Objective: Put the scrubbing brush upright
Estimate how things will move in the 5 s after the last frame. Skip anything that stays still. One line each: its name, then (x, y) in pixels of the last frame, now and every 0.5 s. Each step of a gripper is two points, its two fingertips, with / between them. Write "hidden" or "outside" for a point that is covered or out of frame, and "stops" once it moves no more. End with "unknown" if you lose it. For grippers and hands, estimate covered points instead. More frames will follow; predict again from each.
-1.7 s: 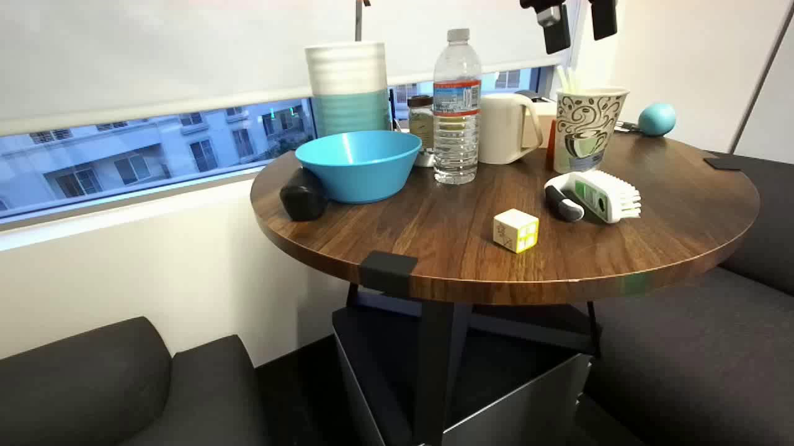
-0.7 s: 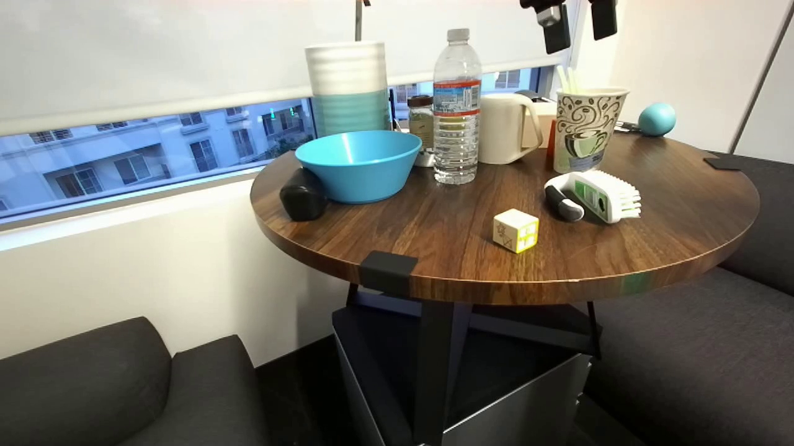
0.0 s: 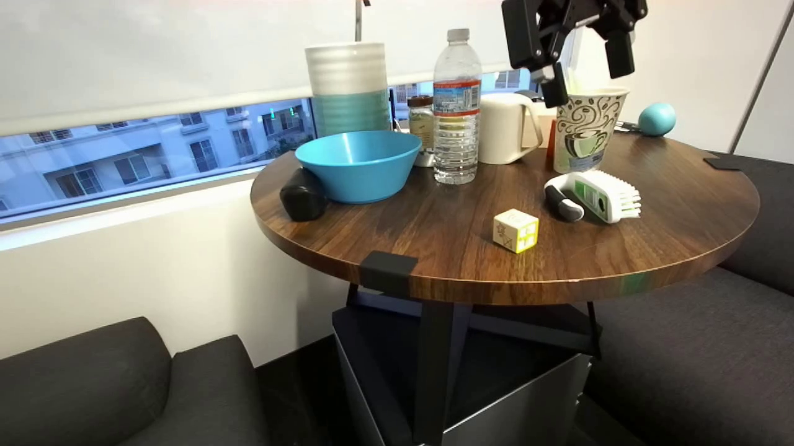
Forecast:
white and green scrubbing brush: (593, 197) (593, 197) (593, 197) (595, 193) (598, 189) (589, 183) (556, 179) (540, 182) (541, 191) (548, 197) (536, 213)
gripper: (621, 76)/(560, 105) (615, 130)/(540, 159) (631, 155)/(554, 186) (630, 167)/(555, 198) (622, 187)/(567, 211) (608, 189)/(561, 207) (565, 183)/(522, 192) (543, 194)/(503, 189) (547, 207)/(511, 190) (557, 215)/(523, 196) (565, 218)/(518, 192)

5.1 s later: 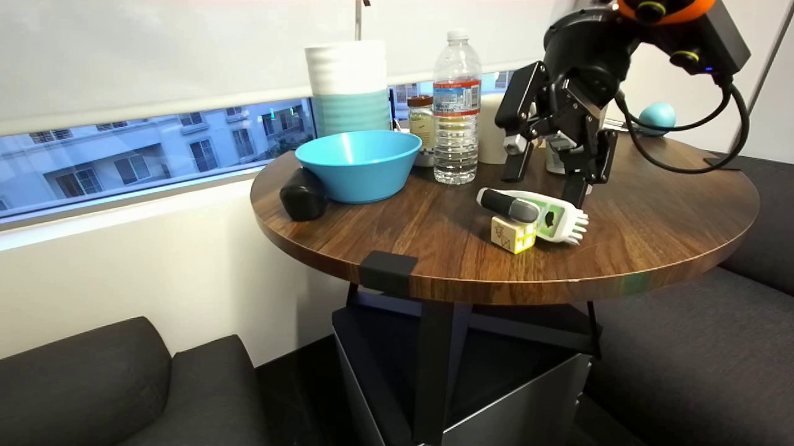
white and green scrubbing brush: (535, 216) (535, 216) (535, 216) (535, 216) (535, 216) (535, 216) (535, 216) (538, 212) (542, 206) (540, 194) (538, 178)
gripper: (568, 217)/(517, 189) (578, 208)/(524, 184) (589, 156)/(522, 145) (572, 141)/(492, 156) (542, 160)/(469, 193) (530, 170)/(471, 207) (526, 172)/(461, 217) (518, 193)/(486, 216) (510, 197)/(495, 207) (503, 167)/(487, 174) (509, 154)/(493, 156)

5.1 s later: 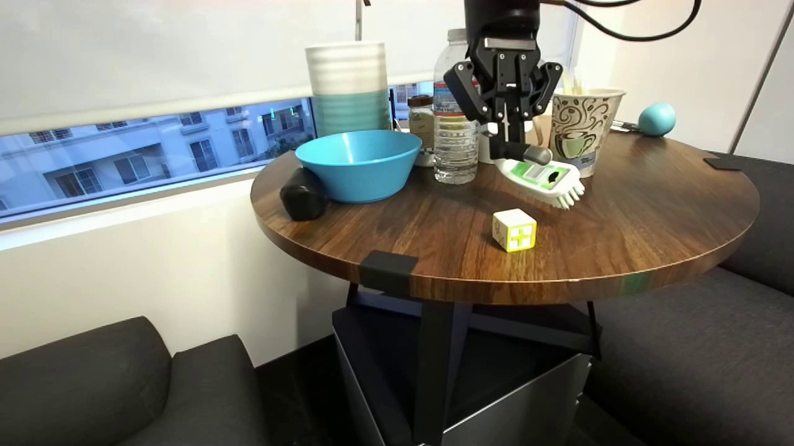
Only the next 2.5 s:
white and green scrubbing brush: (537, 173) (564, 188) (578, 199) stops
gripper: (517, 158)/(501, 160) (547, 171)/(533, 171) (561, 181)/(548, 179) (582, 180)/(544, 174) (603, 130)/(556, 129) (616, 75)/(568, 82)

